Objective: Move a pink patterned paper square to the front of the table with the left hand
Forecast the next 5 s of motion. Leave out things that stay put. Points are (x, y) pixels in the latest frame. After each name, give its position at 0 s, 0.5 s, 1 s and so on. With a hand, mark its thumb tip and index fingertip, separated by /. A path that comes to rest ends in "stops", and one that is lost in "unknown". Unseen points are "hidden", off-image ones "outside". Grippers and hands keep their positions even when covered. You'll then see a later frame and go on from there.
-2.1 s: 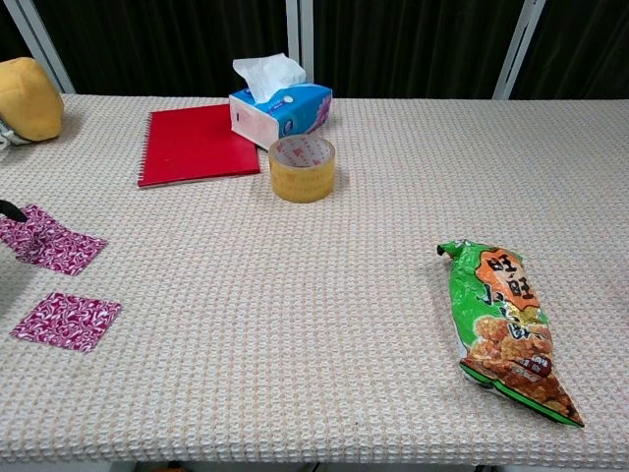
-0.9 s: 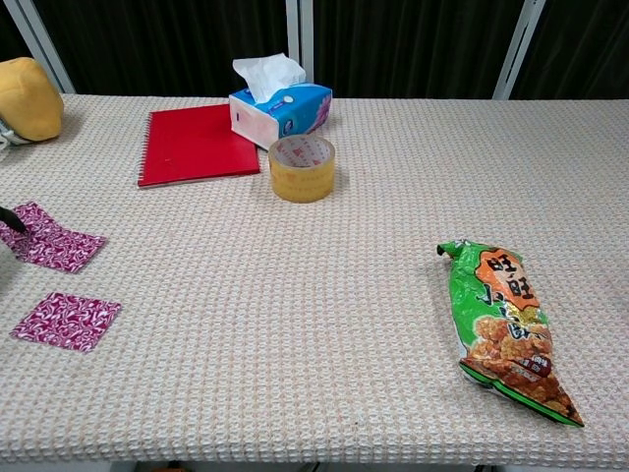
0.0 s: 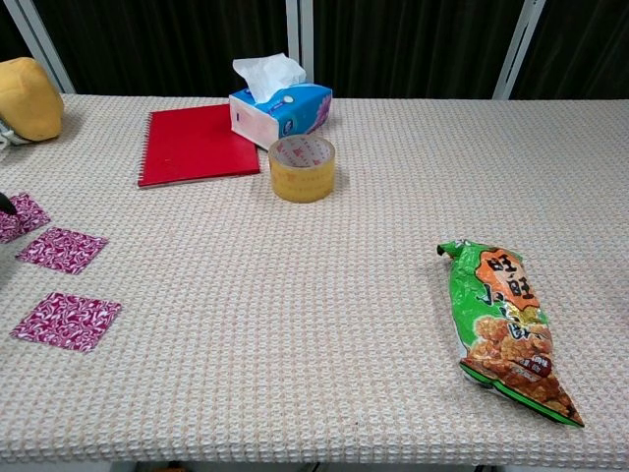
pink patterned paper square: (62, 251) (62, 251) (62, 251) (62, 251) (64, 250) (66, 249) (60, 266) (49, 306) (50, 315) (54, 315) (55, 315)
left robot hand: (0, 270)/(16, 213) (11, 265)/(60, 186) (34, 271)/(99, 202) (42, 271)/(99, 216) (48, 270)/(93, 227) (51, 269)/(89, 230) (42, 289)/(83, 245) (27, 332)/(72, 282) (30, 341)/(76, 292) (23, 321)/(82, 260) (7, 264)/(58, 198)

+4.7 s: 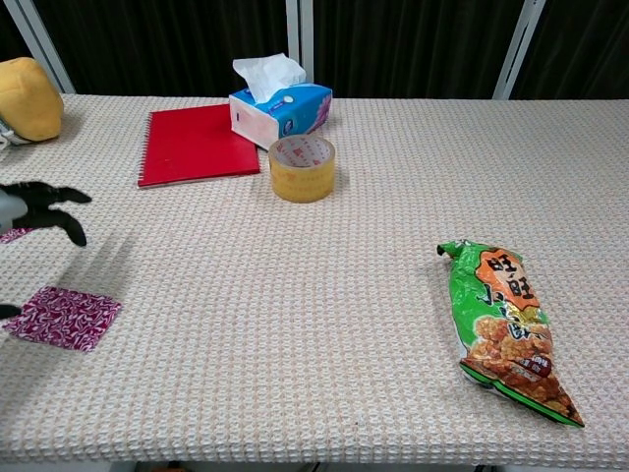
pink patterned paper square: (15, 217) (15, 217) (15, 217) (15, 217) (15, 217) (15, 217) (12, 216) (12, 206) (13, 209) (4, 262) (10, 299)
left robot hand: (20, 311)/(83, 245) (0, 241)/(45, 175) (0, 241)/(33, 184) (0, 244)/(35, 192) (0, 243)/(37, 195) (0, 242)/(41, 197) (0, 238)/(39, 202) (2, 227)/(38, 195) (4, 231)/(42, 198) (1, 288)/(17, 249) (3, 325)/(24, 281)

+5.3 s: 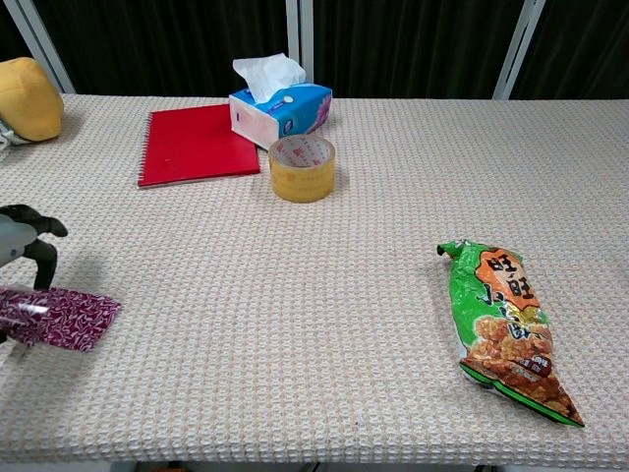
pink patterned paper square: (20, 312) (38, 314) (48, 312) (52, 314) (56, 321) (56, 321) (56, 321) (56, 321) (54, 323) stops
pink patterned paper square: (55, 315) (55, 315) (55, 315) (55, 315) (55, 315) (55, 315) (55, 315) (54, 315) (47, 319) stops
left robot hand: (6, 336)/(41, 290) (31, 335)/(59, 291) (40, 335)/(70, 291) (41, 339)/(76, 289) (38, 342)/(79, 291) (29, 337)/(76, 283) (17, 335)/(92, 266) (11, 352)/(86, 291) (21, 348)/(83, 298) (19, 350)/(91, 290) (8, 295)/(60, 212)

